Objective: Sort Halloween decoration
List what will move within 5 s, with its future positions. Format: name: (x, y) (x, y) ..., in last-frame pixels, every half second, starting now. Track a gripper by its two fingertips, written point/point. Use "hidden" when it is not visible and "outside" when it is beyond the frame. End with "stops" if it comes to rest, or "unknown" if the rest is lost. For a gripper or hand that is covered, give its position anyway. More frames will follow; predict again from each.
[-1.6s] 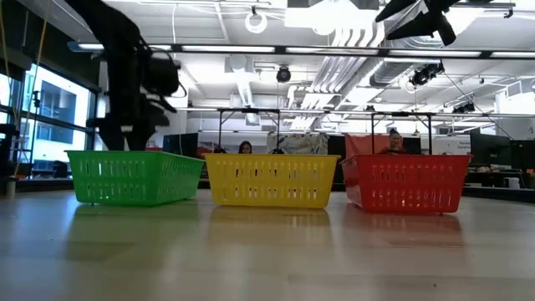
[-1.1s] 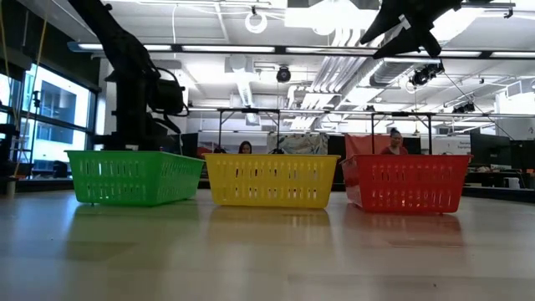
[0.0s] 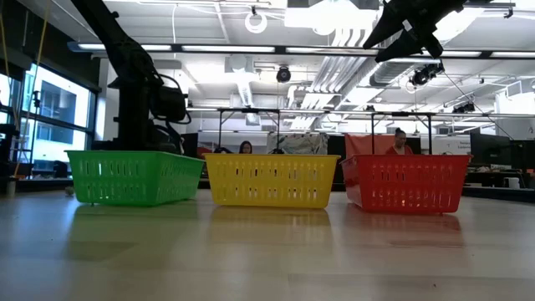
small orange pumpkin decoration: hidden hidden hidden hidden hidden (215, 49) (246, 12) (308, 36) (360, 83) (381, 147) hidden
robot's left gripper: (125, 185)/(141, 187) (128, 190)/(142, 192) (130, 192)/(138, 193) (130, 185)/(135, 186) (149, 150)/(154, 149) (225, 46)/(226, 40) (240, 10)/(239, 2) (295, 29)/(296, 23) (370, 86)/(373, 81) (383, 142)/(388, 138) (365, 137)/(374, 126)
robot's right gripper: (364, 49)/(375, 61) (364, 49)/(375, 61) (364, 49)/(375, 61) (364, 49)/(375, 61) (364, 49)/(376, 60) (347, 16)/(356, 33) outside/(334, 2) outside/(338, 2) stops

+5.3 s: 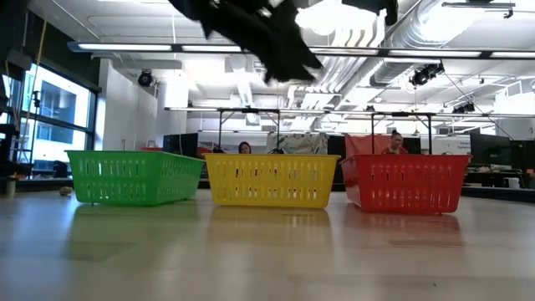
robot's left gripper: (314, 77)/(320, 67) (253, 21)/(257, 7) (245, 19)/(248, 4) (197, 106)/(207, 101) (167, 171)/(177, 171) (157, 186)/(166, 187) (160, 188)/(167, 190) (164, 185)/(166, 185) (185, 158)/(186, 157) (227, 108)/(228, 107) (279, 6)/(279, 3)
robot's right gripper: outside/(340, 0) outside/(340, 2) outside/(340, 1) outside/(341, 11) (335, 8)/(343, 24) (335, 9)/(343, 25) (335, 11)/(343, 27) (335, 11)/(343, 27) (335, 11)/(343, 27) (335, 10)/(343, 27) outside/(334, 10)

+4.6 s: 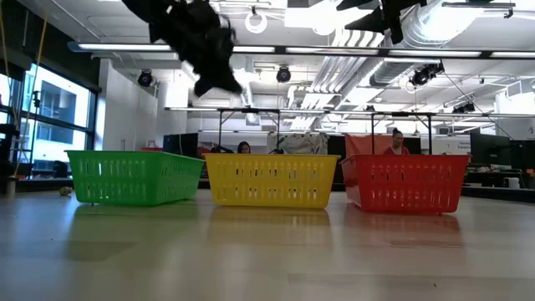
small orange pumpkin decoration: (238, 91) hidden hidden (360, 85) (365, 120) hidden hidden hidden hidden hidden hidden
robot's left gripper: (240, 90)/(241, 88) outside outside (342, 46)/(342, 43) (363, 130)/(364, 128) (352, 116)/(357, 104) outside outside outside outside outside
robot's right gripper: (335, 10)/(343, 27) outside/(334, 8) outside/(334, 9) outside outside outside outside/(334, 3) outside/(334, 3) (358, 77)/(369, 86) (396, 164)/(399, 163) (400, 189)/(402, 185)

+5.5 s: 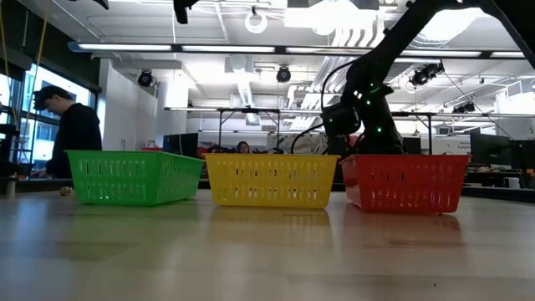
small green decoration: hidden hidden (243, 44) (198, 71) (167, 109) hidden hidden hidden hidden hidden hidden
robot's left gripper: outside outside outside outside outside outside outside outside outside (218, 46)/(224, 36) (153, 146)/(161, 147)
robot's right gripper: (404, 198)/(405, 194) (385, 176)/(385, 176) (267, 56)/(267, 56) (196, 60)/(196, 60) (166, 112)/(166, 112) (166, 110)/(173, 125) (245, 81)/(246, 93) (308, 8)/(309, 30) outside/(311, 6) outside/(311, 16) (310, 7)/(313, 27)

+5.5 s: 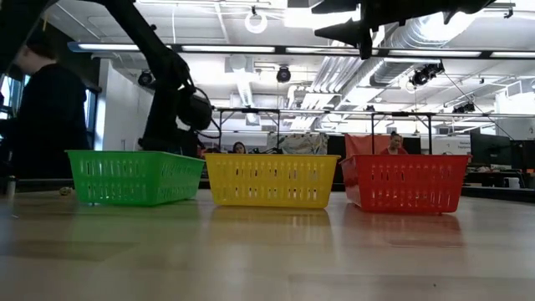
small dark green decoration: hidden hidden hidden hidden (197, 113) hidden hidden hidden (180, 55) hidden hidden
robot's left gripper: (145, 179)/(145, 182) (155, 184)/(150, 186) (148, 191)/(147, 192) (149, 184)/(149, 184) (200, 113)/(200, 113) (231, 4)/(231, 3) outside outside (163, 98)/(163, 97) (150, 168)/(149, 166) (154, 158)/(151, 150)
robot's right gripper: (310, 13)/(314, 32) (310, 15)/(314, 35) (310, 17)/(315, 37) (311, 21)/(315, 40) (311, 20)/(315, 39) outside/(311, 19) outside/(310, 1) outside/(310, 2) outside/(310, 6) outside/(311, 10) outside/(311, 11)

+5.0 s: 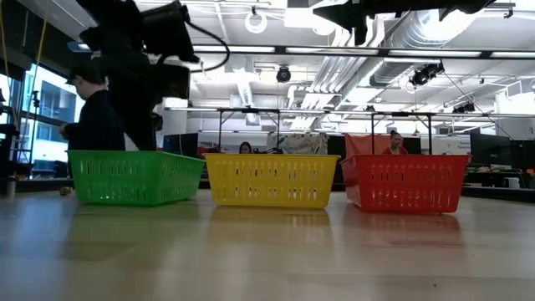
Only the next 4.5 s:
robot's left gripper: (154, 158)/(151, 150) outside outside stops
robot's right gripper: outside/(311, 11) outside (335, 35)/(343, 49) (390, 125)/(407, 127) (409, 173)/(426, 173) (405, 183)/(421, 182) (406, 183)/(416, 182) stops

